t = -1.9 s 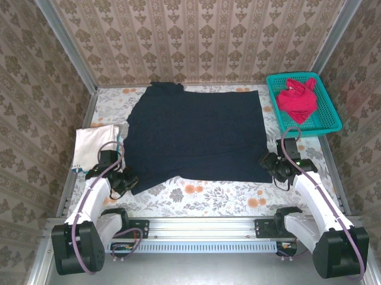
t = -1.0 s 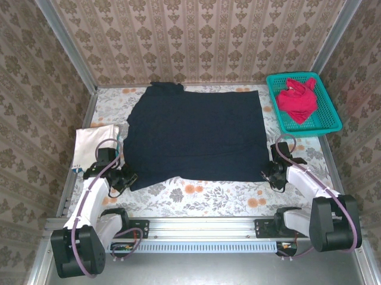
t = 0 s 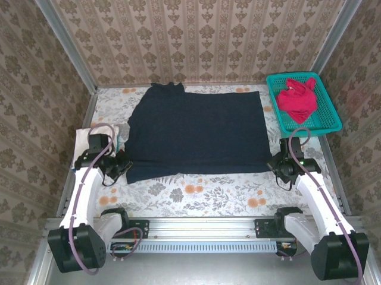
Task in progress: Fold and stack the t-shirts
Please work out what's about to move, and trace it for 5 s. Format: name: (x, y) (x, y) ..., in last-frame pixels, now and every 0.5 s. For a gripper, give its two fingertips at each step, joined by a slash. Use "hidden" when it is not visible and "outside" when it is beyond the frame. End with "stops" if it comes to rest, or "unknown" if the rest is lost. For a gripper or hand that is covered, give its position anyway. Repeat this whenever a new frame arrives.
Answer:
dark navy t-shirt: (196, 132) (196, 127) (196, 122) (196, 121) (196, 120) (196, 119) (196, 119) (196, 119) (196, 119) (196, 126) (197, 136)
robot's left gripper: (129, 165)/(129, 165) (127, 149)/(127, 149) (128, 136)/(128, 136) (130, 127)/(130, 127) (130, 121)/(130, 121) (131, 122)/(131, 122) (132, 122)/(132, 122) (133, 122)/(134, 121) (126, 126)/(141, 116) (135, 142)/(149, 131) (131, 157)/(144, 145)
robot's right gripper: (275, 167)/(275, 167) (273, 149)/(273, 149) (272, 141)/(272, 141) (271, 133)/(271, 133) (268, 128)/(268, 128) (266, 125)/(267, 125) (265, 125)/(265, 125) (263, 124)/(265, 124) (255, 122)/(267, 126) (243, 136)/(254, 139) (249, 152)/(260, 156)

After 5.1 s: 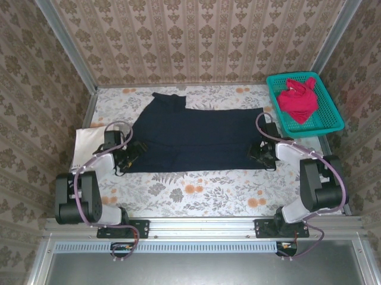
dark navy t-shirt: (198, 138) (199, 151) stops
robot's left gripper: (131, 162)/(144, 150) (127, 173)/(142, 160) (125, 122)/(143, 119) (138, 103)/(149, 107) (147, 112)/(153, 115) (148, 115)/(152, 117) (151, 117)/(151, 117) (150, 120)/(150, 120) (147, 117)/(147, 118) stops
robot's right gripper: (250, 156)/(261, 160) (254, 164)/(268, 169) (244, 139)/(258, 143) (238, 128)/(252, 130) (238, 128)/(253, 130) (238, 129)/(253, 131) (240, 130)/(254, 132) (256, 117)/(267, 122) (258, 115)/(265, 118) (258, 113)/(263, 116) (257, 109)/(262, 112)

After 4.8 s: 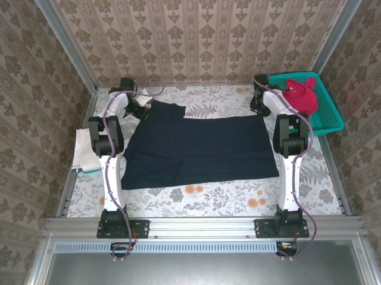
dark navy t-shirt: (197, 150) (197, 150) (197, 150) (196, 149) (195, 147) (195, 146) (195, 148) (196, 151) (197, 154) (197, 159) (197, 162)
robot's left gripper: (145, 116)/(145, 116) (145, 116)/(145, 116) (146, 116)/(146, 116) (143, 116)/(143, 116) (143, 115)/(143, 116) (143, 115)/(143, 115) (140, 109)/(141, 109) (139, 116)/(139, 116) (137, 122)/(137, 122) (136, 134)/(136, 134) (133, 151)/(133, 151)
robot's right gripper: (257, 111)/(263, 113) (256, 110)/(261, 112) (248, 110)/(255, 112) (254, 113)/(259, 116) (252, 111)/(258, 114) (254, 112)/(254, 112) (251, 111)/(251, 111) (258, 115)/(258, 115) (266, 125)/(266, 125) (266, 132)/(266, 132) (270, 143)/(270, 143)

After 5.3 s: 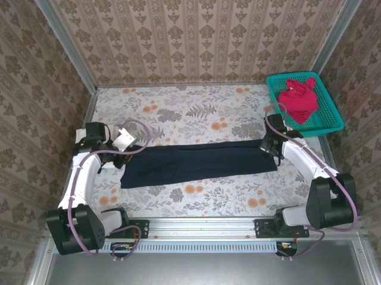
dark navy t-shirt: (197, 163) (197, 164) (197, 164) (197, 164) (197, 164) (198, 162) (201, 153) (197, 148) (193, 147) stops
robot's left gripper: (129, 155)/(129, 155) (133, 168)/(133, 168) (133, 177)/(133, 177) (130, 173)/(140, 190) (132, 146)/(153, 148) (140, 166)/(154, 157) (145, 134)/(161, 127) (154, 109)/(170, 105) (159, 104)/(175, 101) (147, 110)/(165, 106) (146, 146)/(165, 142)
robot's right gripper: (272, 148)/(272, 148) (273, 155)/(273, 155) (271, 156)/(272, 156) (261, 148)/(274, 154) (228, 139)/(242, 140) (223, 146)/(233, 148) (228, 151)/(238, 153) (220, 162)/(231, 164) (208, 159)/(221, 157) (188, 118)/(200, 116) (180, 106)/(189, 107)

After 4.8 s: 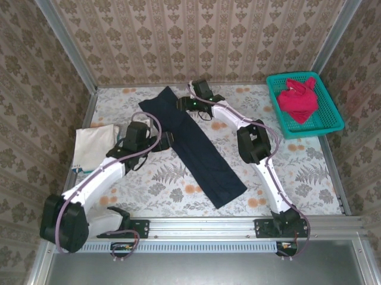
dark navy t-shirt: (193, 147) (193, 147) (193, 146) (203, 142) (212, 141) (214, 141) (214, 141) (214, 141) (214, 142) (213, 143) (213, 137)
robot's left gripper: (150, 140)/(169, 137) (143, 149)/(162, 145) (143, 150)/(163, 145) (148, 151)/(167, 147) (154, 147)/(173, 146) (157, 140)/(175, 139) (163, 133)/(177, 141) (163, 141)/(172, 158) (166, 149)/(172, 170) (170, 150)/(175, 172) (170, 150)/(175, 171)
robot's right gripper: (180, 105)/(190, 104) (180, 106)/(187, 108) (181, 110)/(181, 110) (203, 102)/(203, 102) (226, 104)/(226, 104) (223, 101)/(238, 105) (212, 151)/(223, 134) (211, 192)/(212, 171) (215, 202)/(214, 187) (214, 196)/(214, 196) (213, 186)/(213, 186)

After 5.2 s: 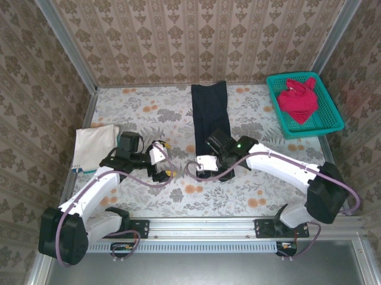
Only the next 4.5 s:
dark navy t-shirt: (213, 132) (212, 126) (211, 123) (211, 122) stops
robot's right gripper: (213, 172)/(213, 172) (212, 143)/(212, 143) (211, 132)/(211, 131) (209, 130)/(209, 129) (210, 127)/(210, 127) (208, 129)/(210, 112) (212, 121)/(218, 104) (217, 120)/(227, 104) (210, 151)/(211, 136) (214, 161)/(214, 149)

